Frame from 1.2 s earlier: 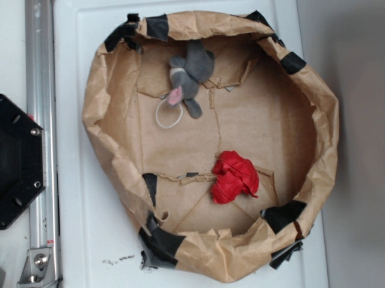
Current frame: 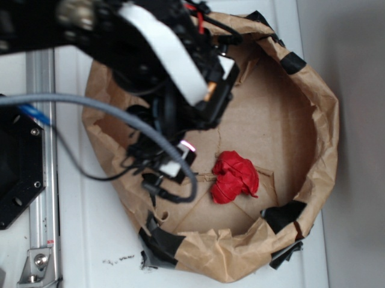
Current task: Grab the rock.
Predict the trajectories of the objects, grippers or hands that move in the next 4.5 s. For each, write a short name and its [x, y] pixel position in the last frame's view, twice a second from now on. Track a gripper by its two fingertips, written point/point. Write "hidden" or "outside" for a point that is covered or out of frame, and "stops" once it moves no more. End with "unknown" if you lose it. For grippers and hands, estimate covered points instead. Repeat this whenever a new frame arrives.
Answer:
robot's right gripper: [219, 83]/[189, 149] [262, 91]/[233, 146] [275, 159]/[241, 207] [282, 186]/[250, 233] [278, 204]/[245, 250] [280, 207]/[245, 253] [292, 212]/[267, 256] [290, 216]/[274, 247] [269, 176]/[252, 209] [241, 122]/[232, 161]

